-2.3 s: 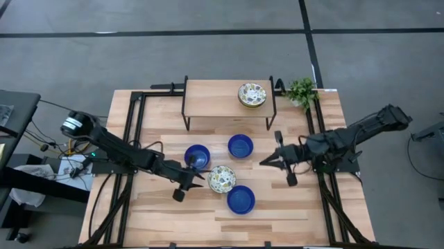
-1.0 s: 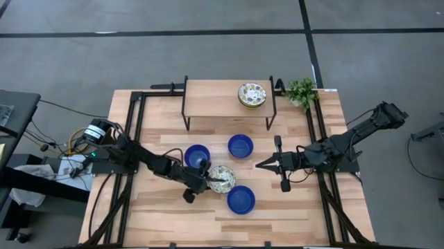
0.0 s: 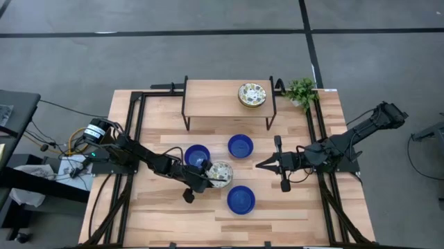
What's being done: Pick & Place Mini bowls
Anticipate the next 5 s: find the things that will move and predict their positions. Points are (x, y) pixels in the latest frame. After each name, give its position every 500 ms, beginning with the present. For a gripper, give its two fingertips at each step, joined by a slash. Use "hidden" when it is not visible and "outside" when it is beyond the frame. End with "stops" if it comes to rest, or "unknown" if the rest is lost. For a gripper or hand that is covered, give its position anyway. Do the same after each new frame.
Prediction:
floral patterned bowl: (219, 174) (217, 183) (216, 190) (215, 189) (214, 185) (214, 179) (215, 176) (216, 174) (218, 170) (219, 167) (231, 179)
robot's left gripper: (213, 187)/(213, 187) (211, 193)/(211, 194) (208, 202)/(207, 202) (207, 201)/(207, 201) (207, 194)/(207, 195) (208, 189)/(208, 189) (208, 188)/(208, 188) (212, 185)/(212, 185) (216, 179)/(216, 179) stops
robot's right gripper: (256, 166)/(256, 166) (255, 166)/(255, 166) (244, 168)/(244, 168) (227, 165)/(227, 164) (220, 174)/(220, 169) (222, 171)/(223, 166) (223, 168)/(223, 163) (225, 167)/(226, 162) (225, 164)/(226, 160) (225, 161)/(225, 160) (231, 165)/(231, 165)

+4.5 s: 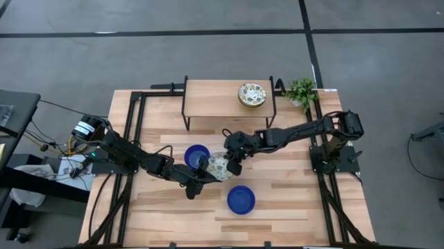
floral patterned bowl: (219, 167) (231, 179) (231, 176) (232, 172) (238, 159) (247, 121) (255, 88) (254, 86) (255, 88) stops
robot's left gripper: (217, 178)/(217, 179) (218, 177)/(218, 177) (217, 175)/(217, 177) (212, 168)/(211, 171) (200, 161)/(200, 165) (197, 154)/(197, 158) stops
robot's right gripper: (225, 161)/(225, 160) (231, 165)/(231, 165) (232, 165)/(232, 165) (233, 162)/(233, 162) (239, 147)/(239, 147) (252, 109)/(252, 109) (263, 82)/(263, 82) (265, 78)/(265, 78) (262, 83)/(262, 83) stops

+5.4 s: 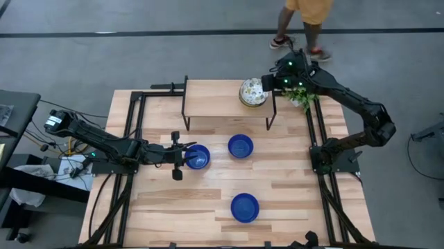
robot's left gripper: (198, 152)/(198, 156) (198, 152)/(198, 156) (198, 152)/(198, 155) (198, 152)/(198, 156) (198, 152)/(199, 155) (198, 152)/(199, 156) (197, 161)/(197, 164) (196, 171)/(195, 176) (195, 167)/(195, 172) (195, 165)/(194, 169) (196, 169)/(196, 169)
robot's right gripper: (261, 82)/(263, 82) (260, 80)/(261, 80) (261, 79)/(262, 78) (260, 80)/(260, 80) (261, 81)/(262, 80) (260, 88)/(260, 88) (262, 134)/(262, 133) (260, 154)/(260, 153) stops

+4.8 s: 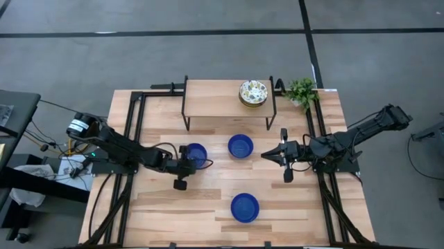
blue bowl: (194, 156) (197, 154) (204, 141) (207, 119) (205, 111) (204, 102) (202, 95) stops
robot's left gripper: (195, 168)/(195, 168) (199, 170)/(199, 170) (205, 157)/(205, 157) (209, 126)/(209, 126) (205, 103)/(205, 103) (206, 104)/(207, 107) (207, 102)/(207, 111) (220, 139)/(216, 146) (232, 155)/(228, 160) stops
robot's right gripper: (261, 156)/(261, 156) (262, 159)/(262, 159) (265, 165)/(265, 164) (266, 165)/(266, 165) (262, 151)/(262, 151) (261, 149)/(261, 148) (261, 150)/(261, 149) (261, 153)/(261, 153) (263, 158)/(263, 157) stops

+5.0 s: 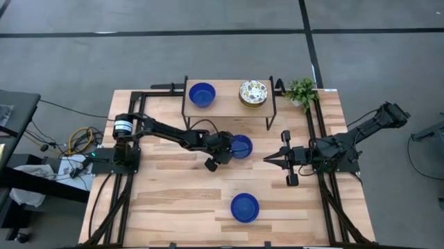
blue bowl: (239, 147) (236, 148) (227, 141) (217, 122) (207, 100) (202, 88) (202, 92) stops
robot's left gripper: (233, 154)/(229, 159) (229, 159)/(229, 159) (225, 158)/(225, 158) (209, 121)/(209, 121) (204, 99)/(204, 99) (205, 100)/(205, 101) (204, 97)/(205, 102) (203, 95)/(205, 103) (210, 119)/(211, 128) (205, 148)/(204, 155) (200, 162)/(199, 169)
robot's right gripper: (263, 160)/(263, 160) (263, 160)/(263, 160) (263, 160)/(263, 160) (263, 160)/(263, 159) (262, 154)/(262, 153) (262, 156)/(262, 155) (262, 156)/(262, 155) (262, 156)/(262, 155) (263, 157)/(263, 156) (257, 162)/(257, 161) (250, 177)/(250, 176)

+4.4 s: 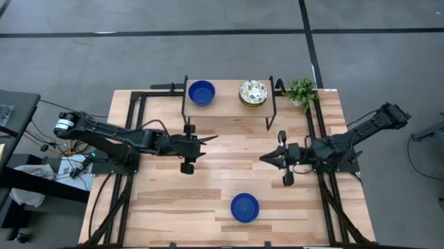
blue bowl: (245, 207) (245, 207) (245, 207) (245, 207) (245, 207) (245, 207) (245, 206) (246, 204) (235, 187) (224, 171) (231, 172)
robot's left gripper: (206, 145)/(206, 152) (200, 160)/(199, 166) (206, 171)/(205, 178) (214, 174)/(213, 180) (206, 171)/(205, 178) (205, 172)/(204, 178) (205, 172)/(204, 178) (205, 172)/(204, 178) (205, 173)/(203, 179) (206, 169)/(204, 174) (217, 174)/(215, 179)
robot's right gripper: (260, 159)/(260, 158) (250, 174)/(250, 174) (251, 181)/(250, 178) (254, 188)/(254, 186) (249, 198)/(249, 192) (248, 198)/(248, 191) (248, 196)/(249, 192) (247, 190)/(247, 190) (238, 171)/(238, 171) (229, 160)/(229, 160) (233, 161)/(233, 161)

